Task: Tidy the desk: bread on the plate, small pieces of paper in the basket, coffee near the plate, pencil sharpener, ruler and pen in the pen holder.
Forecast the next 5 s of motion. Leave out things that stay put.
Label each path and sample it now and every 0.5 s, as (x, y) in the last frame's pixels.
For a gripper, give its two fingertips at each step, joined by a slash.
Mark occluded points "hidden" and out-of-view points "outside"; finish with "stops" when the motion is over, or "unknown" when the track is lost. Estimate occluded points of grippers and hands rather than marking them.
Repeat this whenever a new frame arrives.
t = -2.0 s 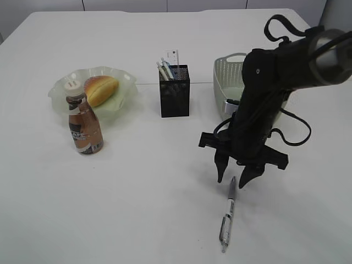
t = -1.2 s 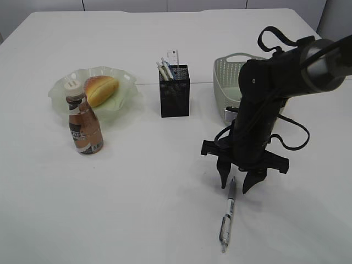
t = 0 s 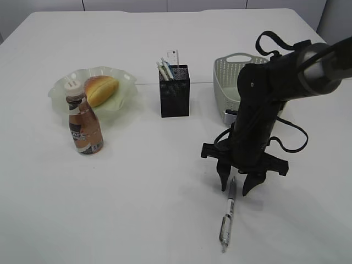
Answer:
robot's right gripper: (224, 189)/(243, 193) (225, 189)/(244, 193) (227, 188)/(246, 192) (227, 188)/(246, 192) (227, 189)/(246, 193) (227, 191)/(246, 194) (221, 198)/(241, 201) (222, 195)/(241, 198) (223, 195)/(242, 198) (229, 195)/(234, 196) (227, 191)/(232, 192)

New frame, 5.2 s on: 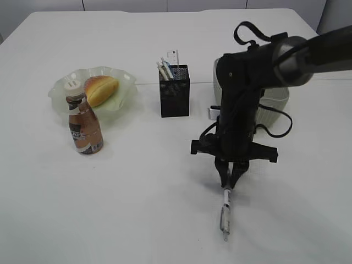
silver-grey pen: (227, 205) (201, 177) (178, 143) (142, 124) (99, 89) (52, 23) hidden hidden hidden hidden hidden
robot's left gripper: outside outside outside outside outside outside outside/(6, 45) outside outside outside outside
robot's right gripper: (225, 185)/(230, 186) (200, 158)/(205, 159) (180, 116)/(185, 118) (144, 105)/(149, 109) (106, 78)/(111, 83) outside outside outside outside outside outside

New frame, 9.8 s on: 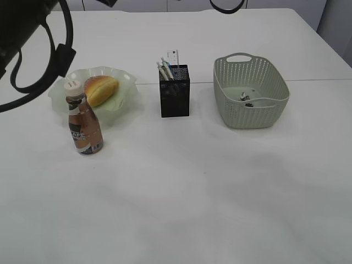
robot's right gripper: outside outside outside outside outside outside outside outside (314, 40)/(330, 54) outside outside

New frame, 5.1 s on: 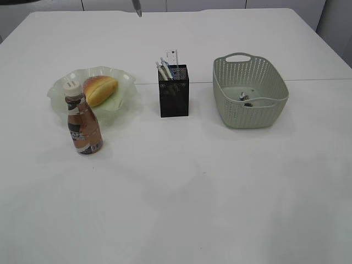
silver-grey pen: (136, 4) (139, 9) (155, 18) (159, 26) (162, 33) (169, 42) (173, 60) (171, 76) (169, 79) stops
robot's left gripper: outside outside (165, 3)/(170, 3) (171, 27)/(176, 27) (170, 28)/(175, 28) (181, 35)/(186, 35) (183, 53)/(188, 53) (182, 52)/(188, 52) (176, 51)/(194, 51) (176, 34)/(194, 34) (167, 9)/(187, 10)

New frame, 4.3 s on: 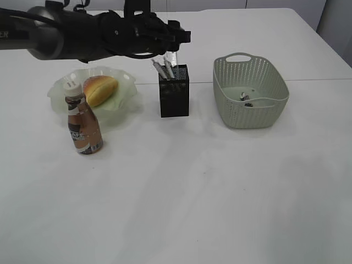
robot's left gripper: (176, 37)/(194, 37) (174, 11)/(194, 12) (139, 22)/(158, 24) (66, 8)/(88, 13) outside outside outside stops

